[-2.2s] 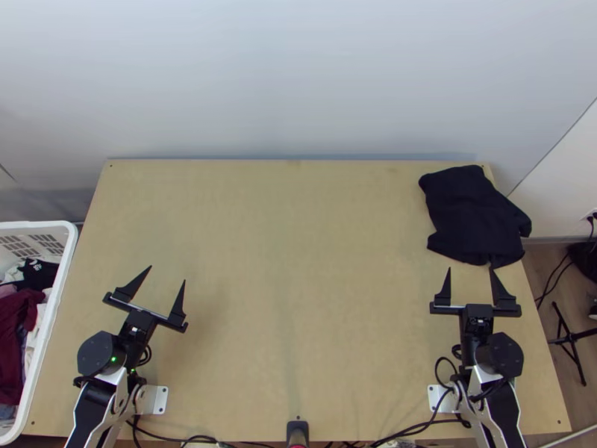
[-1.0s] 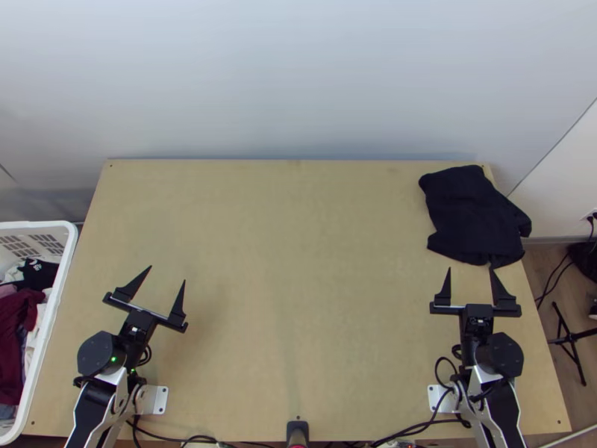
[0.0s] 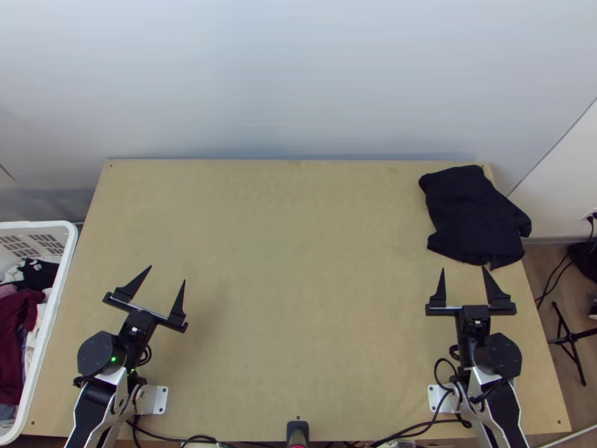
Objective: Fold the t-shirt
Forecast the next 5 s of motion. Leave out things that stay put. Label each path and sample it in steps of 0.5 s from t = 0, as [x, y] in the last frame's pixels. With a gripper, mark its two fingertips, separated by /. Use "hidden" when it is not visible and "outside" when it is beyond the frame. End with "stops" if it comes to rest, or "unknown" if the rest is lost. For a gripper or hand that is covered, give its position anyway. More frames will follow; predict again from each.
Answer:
maroon t-shirt: [14, 338] [14, 338] [14, 338] [14, 338] [14, 338] [13, 331] [32, 309] [138, 230] [185, 271] stops
blue-gray garment: [9, 378] [9, 378] [9, 378] [9, 378] [9, 378] [9, 377] [24, 357] [104, 264] [131, 268] stops
robot's left gripper: [158, 269]/[191, 286] [164, 271]/[197, 288] [143, 250]/[180, 266] [19, 247]/[60, 249] outside/[21, 302] [5, 324]/[14, 322] outside [106, 200]/[106, 200] [160, 258]/[176, 282] [80, 255]/[104, 272] [76, 273]/[95, 283]
robot's right gripper: [440, 268]/[483, 266] [434, 269]/[476, 266] [448, 253]/[491, 253] [458, 201]/[506, 199] [429, 183]/[476, 175] [408, 176]/[454, 165] [425, 174]/[473, 163] [482, 219]/[534, 217] [497, 252]/[550, 255] [492, 262]/[543, 265] [485, 256]/[536, 257]

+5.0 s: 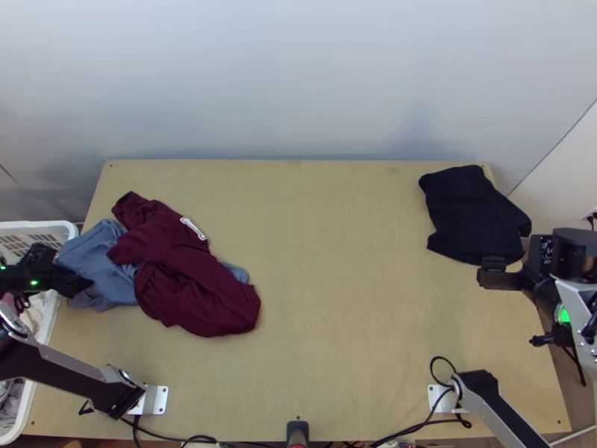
maroon t-shirt: [185, 273] [181, 273] [159, 269] [130, 264] [124, 267] stops
blue-gray garment: [131, 269] [122, 266] [84, 254] [38, 268] [27, 309] [25, 315] stops
robot's left gripper: [76, 273]/[95, 283] [94, 281]/[96, 283] [5, 220]/[5, 220] outside outside outside/[25, 257] [106, 235]/[129, 244] [146, 248]/[163, 257] [161, 243]/[161, 243] [181, 227]/[201, 238] [136, 237]/[159, 250]
robot's right gripper: [485, 256]/[536, 257] [485, 252]/[536, 252] [488, 247]/[540, 248] [494, 252]/[546, 254] [492, 258]/[544, 259] [487, 263]/[538, 264] [486, 268]/[537, 269] [485, 268]/[535, 269] [482, 264]/[532, 264] [481, 270]/[531, 270] [479, 266]/[528, 266]

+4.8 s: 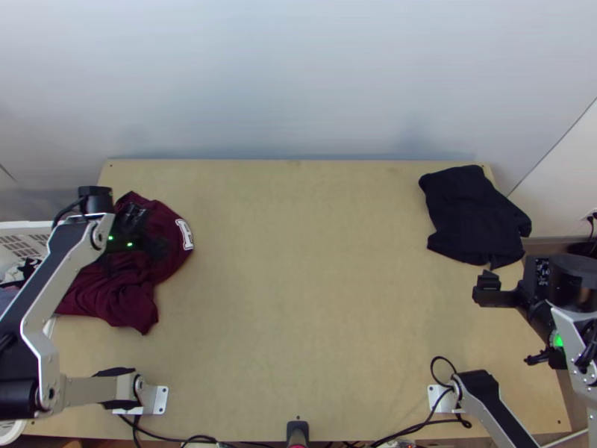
maroon t-shirt: [124, 267] [124, 267] [159, 259] [207, 277] [256, 296] [275, 303] stops
blue-gray garment: [25, 316] [25, 316] [42, 307] [49, 305] [55, 302] stops
robot's left gripper: [147, 230]/[172, 245] [141, 250]/[148, 254] [199, 221]/[200, 222] [320, 277]/[331, 302] [263, 261]/[277, 290] [204, 257]/[223, 280] [188, 251]/[209, 271] [179, 252]/[202, 271] [175, 256]/[199, 274] [174, 252]/[197, 272] [189, 262]/[198, 269]
robot's right gripper: [479, 270]/[528, 269] [480, 263]/[529, 262] [469, 283]/[516, 281] [466, 312]/[510, 312] [449, 297]/[491, 292] [388, 305]/[418, 284] [358, 303]/[381, 283] [344, 309]/[364, 293] [342, 303]/[350, 297] [347, 292]/[348, 292] [350, 289]/[350, 289]

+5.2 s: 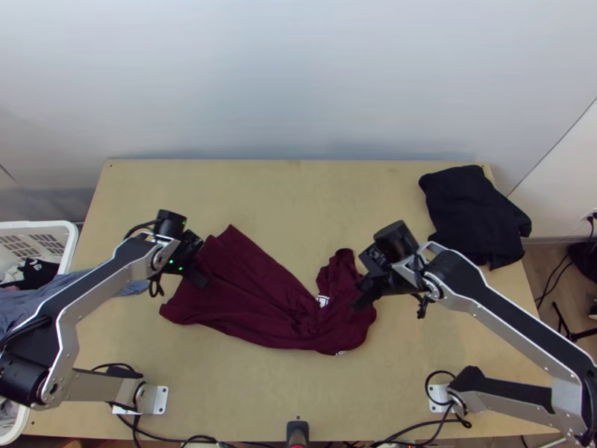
maroon t-shirt: [275, 301] [265, 269] [267, 255] [280, 282] [269, 271] [277, 266] [277, 267] [277, 267] [277, 267] [278, 266] [284, 263]
robot's left gripper: [194, 266]/[194, 266] [142, 220]/[142, 220] [96, 190]/[96, 190] [164, 271]/[164, 271] [126, 217]/[126, 217] [137, 188]/[166, 194] [168, 226]/[196, 240] [194, 258]/[212, 281] [199, 246]/[215, 268] [207, 251]/[209, 254] [191, 233]/[191, 233]
robot's right gripper: [354, 286]/[354, 286] [393, 254]/[393, 254] [432, 268]/[432, 268] [408, 333]/[408, 333] [406, 280]/[406, 280] [416, 263]/[416, 263] [416, 269]/[416, 269] [414, 269]/[414, 269] [414, 269]/[414, 269] [413, 265]/[413, 265] [414, 259]/[414, 259]

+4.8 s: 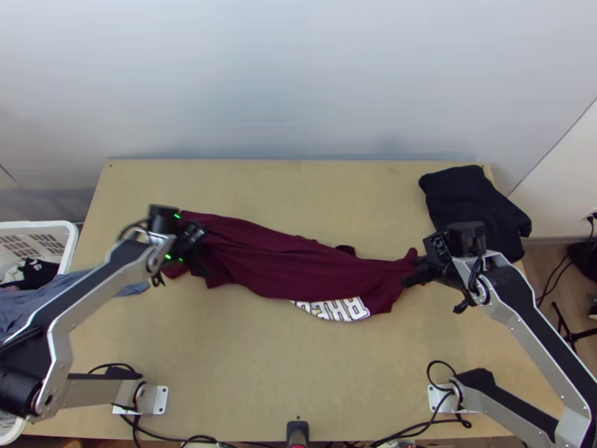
maroon t-shirt: [280, 265] [291, 259] [283, 272] [284, 272] [286, 273] [284, 270] [272, 252] [277, 242] [285, 217] [292, 222] [305, 256]
robot's left gripper: [203, 246]/[203, 246] [169, 222]/[169, 222] [208, 257]/[208, 257] [232, 261]/[239, 268] [234, 260]/[238, 264] [227, 235]/[227, 235] [165, 197]/[165, 197] [128, 184]/[128, 184] [142, 143]/[142, 143] [12, 149]/[12, 149] outside
robot's right gripper: [413, 260]/[413, 260] [417, 260]/[417, 260] [411, 264]/[411, 264] [406, 267]/[406, 267] [403, 269]/[403, 269] [403, 270]/[403, 270] [409, 260]/[409, 260] [426, 219]/[426, 219] [437, 145]/[437, 145] outside outside

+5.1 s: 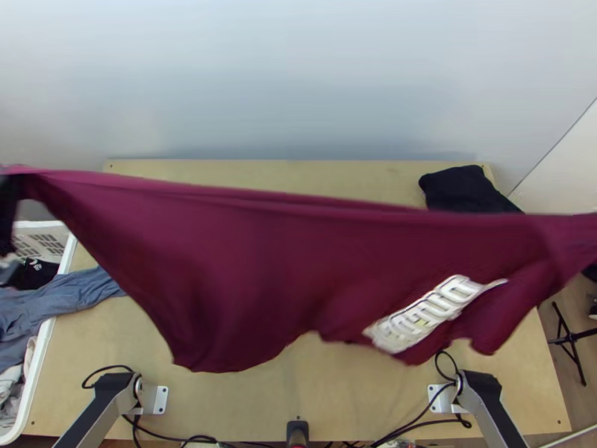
maroon t-shirt: [308, 263] [327, 250] [346, 236] [334, 257] [312, 274] [306, 259] [305, 252] [302, 252] [298, 241] [296, 229] [298, 234]
robot's left gripper: [21, 156]/[21, 156] [80, 151]/[80, 151] [105, 141]/[105, 141] [36, 175]/[36, 175] [44, 203]/[44, 203] [89, 178]/[89, 178] [103, 177]/[103, 177] [106, 193]/[106, 193] [152, 161]/[152, 161] [172, 145]/[172, 145] [196, 149]/[196, 149]
robot's right gripper: outside outside outside outside [592, 215]/[592, 215] [550, 167]/[550, 167] [519, 159]/[519, 159] [505, 172]/[505, 172] [434, 140]/[434, 140] [415, 128]/[415, 128] [405, 141]/[405, 141]

